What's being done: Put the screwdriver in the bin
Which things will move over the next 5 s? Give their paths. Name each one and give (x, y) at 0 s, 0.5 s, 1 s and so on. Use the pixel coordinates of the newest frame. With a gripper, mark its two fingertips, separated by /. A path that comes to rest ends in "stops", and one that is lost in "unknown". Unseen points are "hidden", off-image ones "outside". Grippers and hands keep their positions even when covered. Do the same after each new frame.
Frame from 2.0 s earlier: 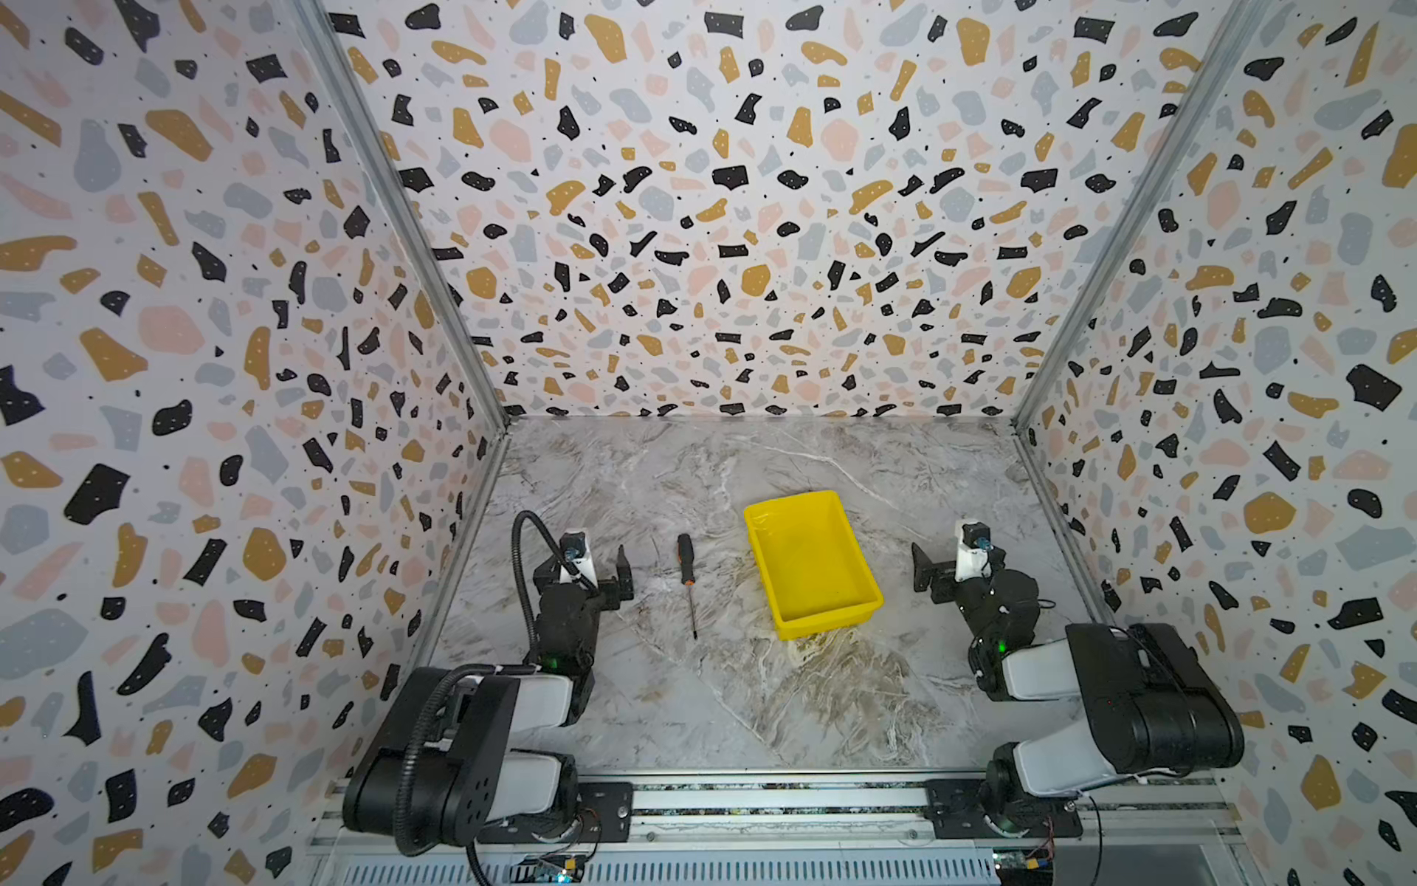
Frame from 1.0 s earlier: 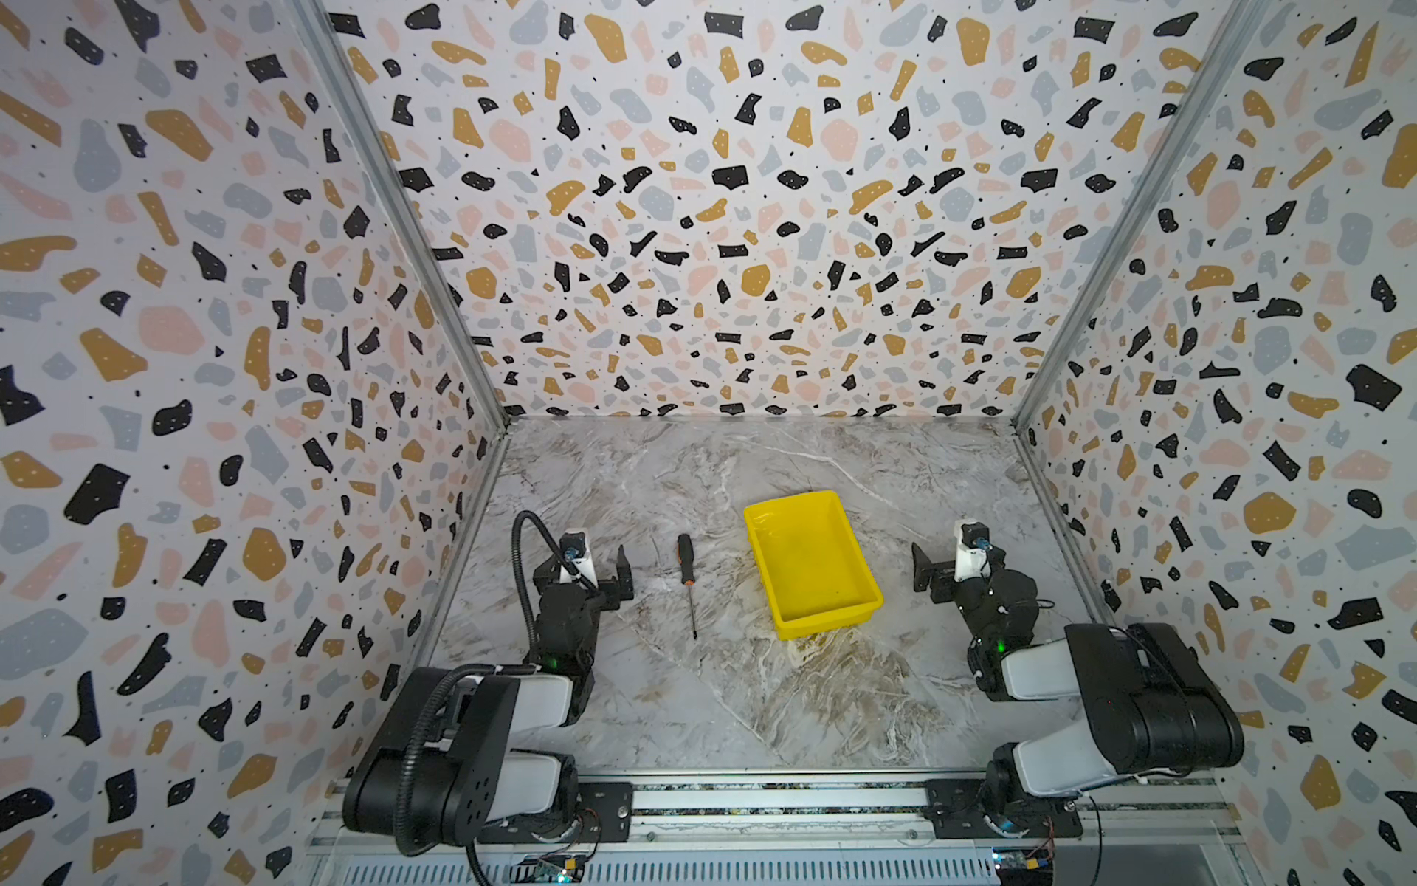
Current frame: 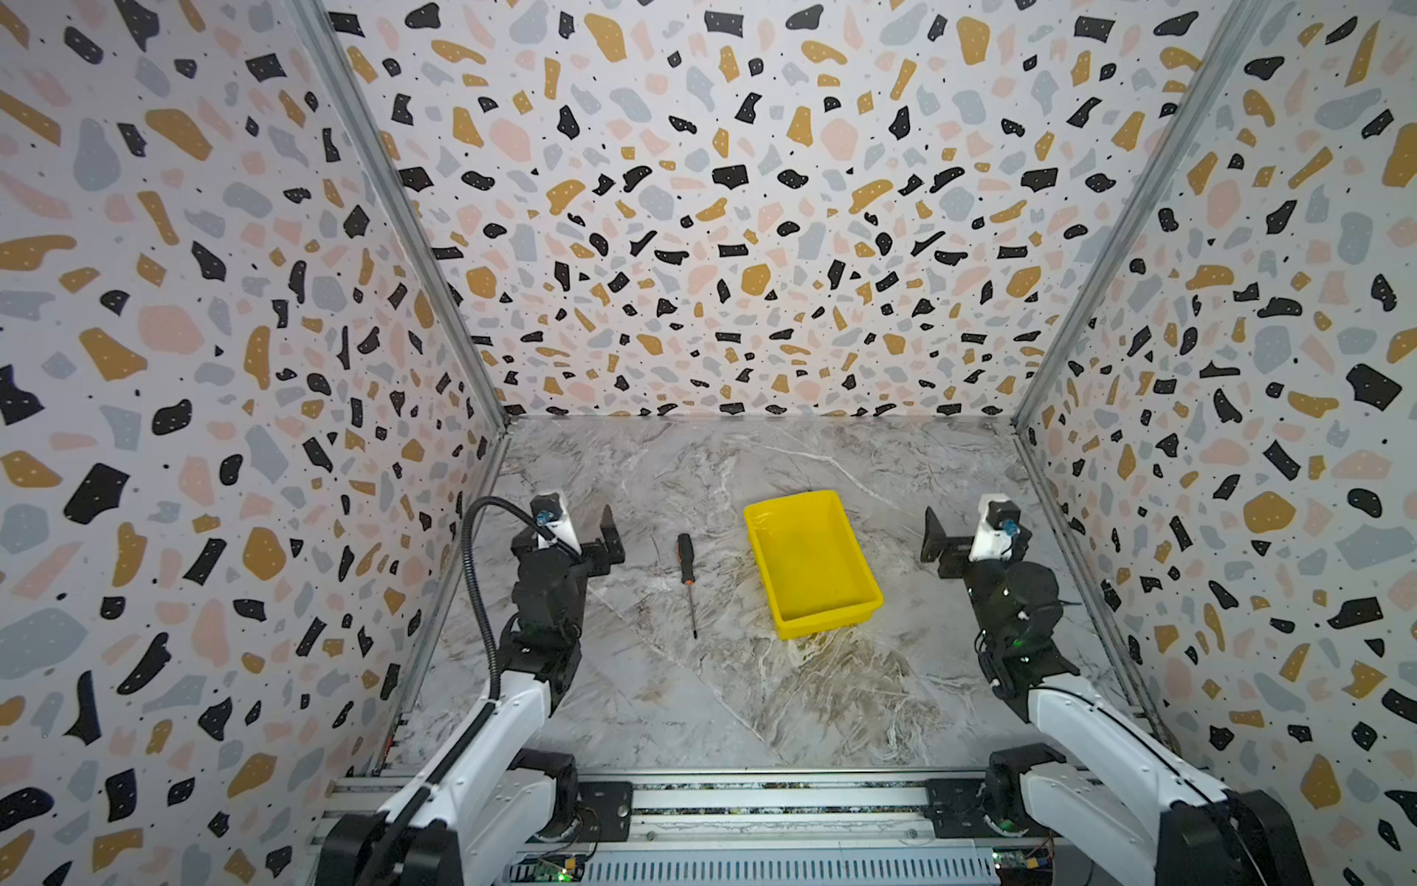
black-handled screwdriver: (689, 583) (689, 583) (689, 583) (689, 583) (689, 583) (689, 583) (689, 583) (686, 585) (682, 585) (692, 583) (724, 567)
left gripper: (534, 509)/(607, 507) (524, 557)/(594, 552) (522, 589)/(581, 577) (525, 605)/(578, 589) (620, 594)/(666, 605) (658, 576)/(695, 585) (671, 569)/(704, 574) (677, 567)/(693, 569) (673, 567)/(689, 569) (683, 562)/(699, 564) (715, 547)/(731, 549)
right gripper: (930, 507)/(1003, 509) (942, 559)/(1006, 569) (929, 587)/(984, 595) (910, 583)/(959, 591) stops

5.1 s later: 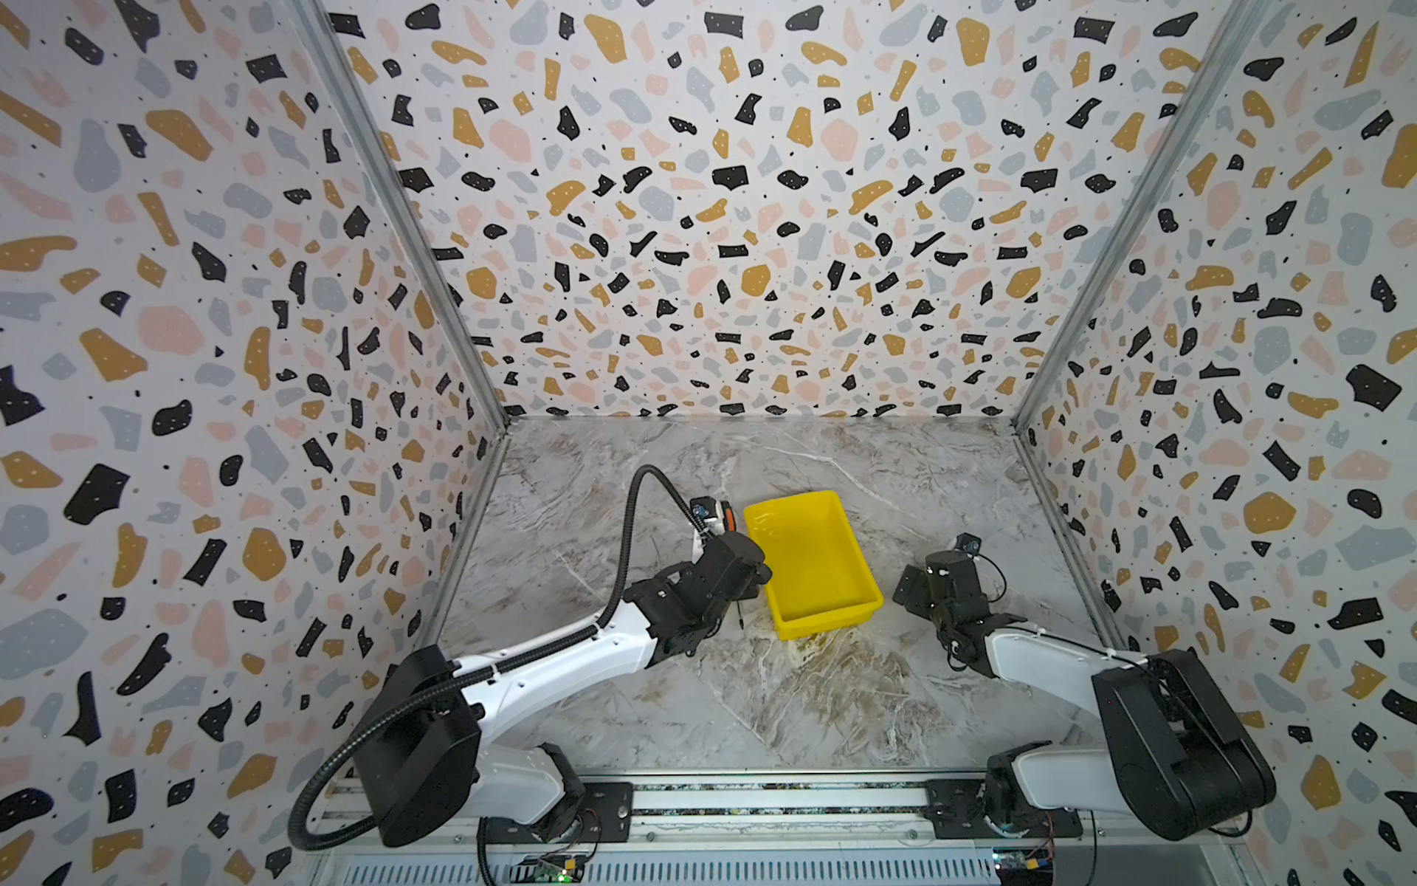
black-handled screwdriver: (733, 563) (790, 557) (817, 559) (815, 563) hidden (813, 571) stops
left gripper: (724, 543)/(740, 545) (781, 539)/(796, 541) (810, 543)/(826, 546) (809, 543)/(829, 549) (794, 536)/(835, 550) (755, 538)/(806, 556) (674, 593)/(739, 607) (646, 621)/(715, 635) (639, 625)/(711, 639) (638, 622)/(711, 638) (630, 605)/(705, 614)
right gripper: (901, 580)/(950, 589) (901, 580)/(950, 589) (899, 580)/(948, 589) (898, 580)/(948, 589) (897, 580)/(947, 589) (897, 580)/(945, 589) (909, 556)/(960, 566) (926, 519)/(983, 532) (930, 512)/(991, 523) (930, 512)/(996, 521) (918, 544)/(984, 546)

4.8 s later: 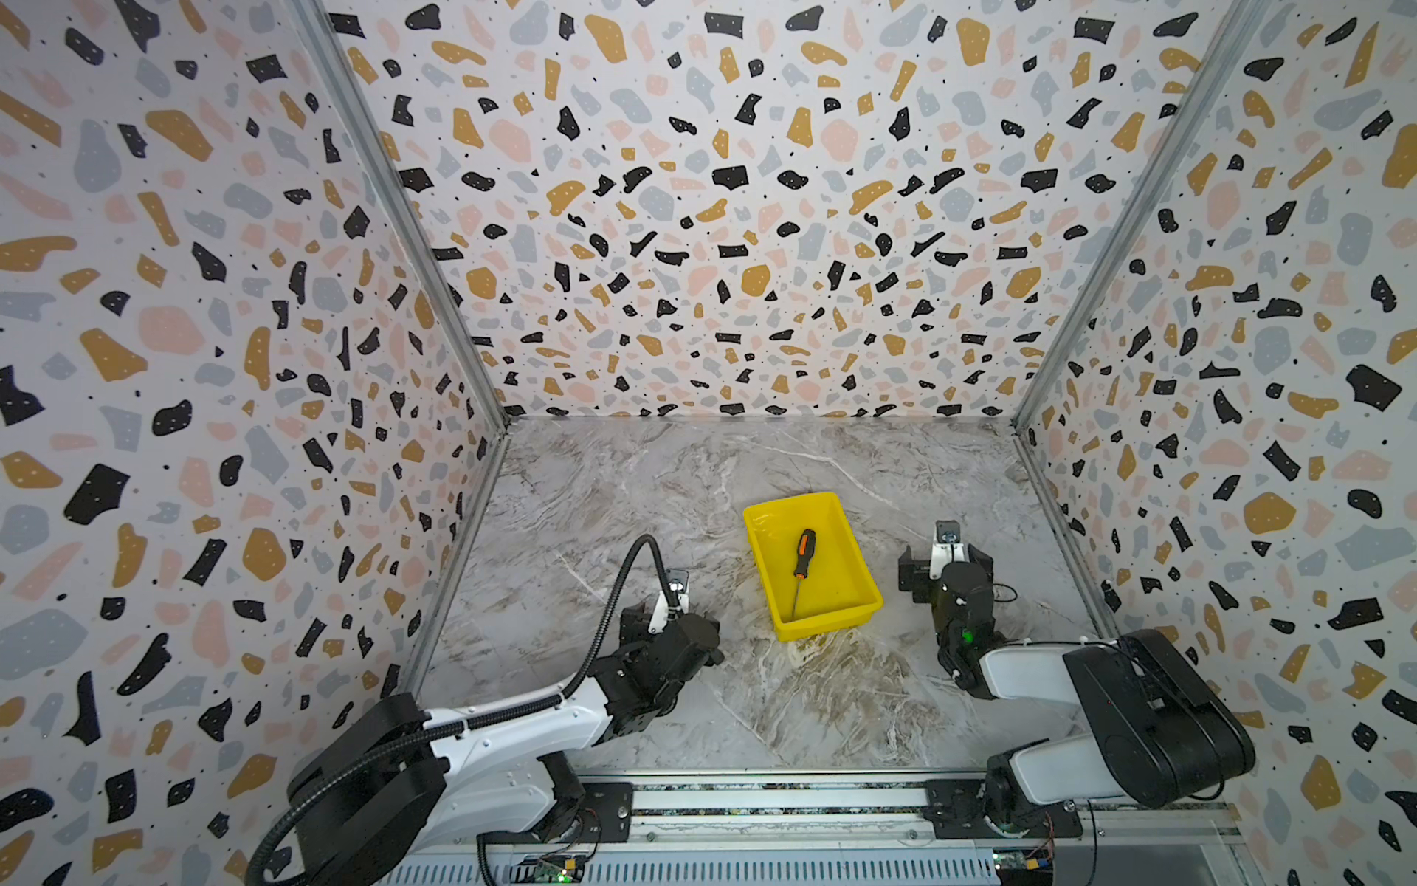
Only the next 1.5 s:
left gripper: (638, 622)/(711, 638) (622, 585)/(697, 587) (562, 564)/(635, 557) (540, 560)/(609, 555)

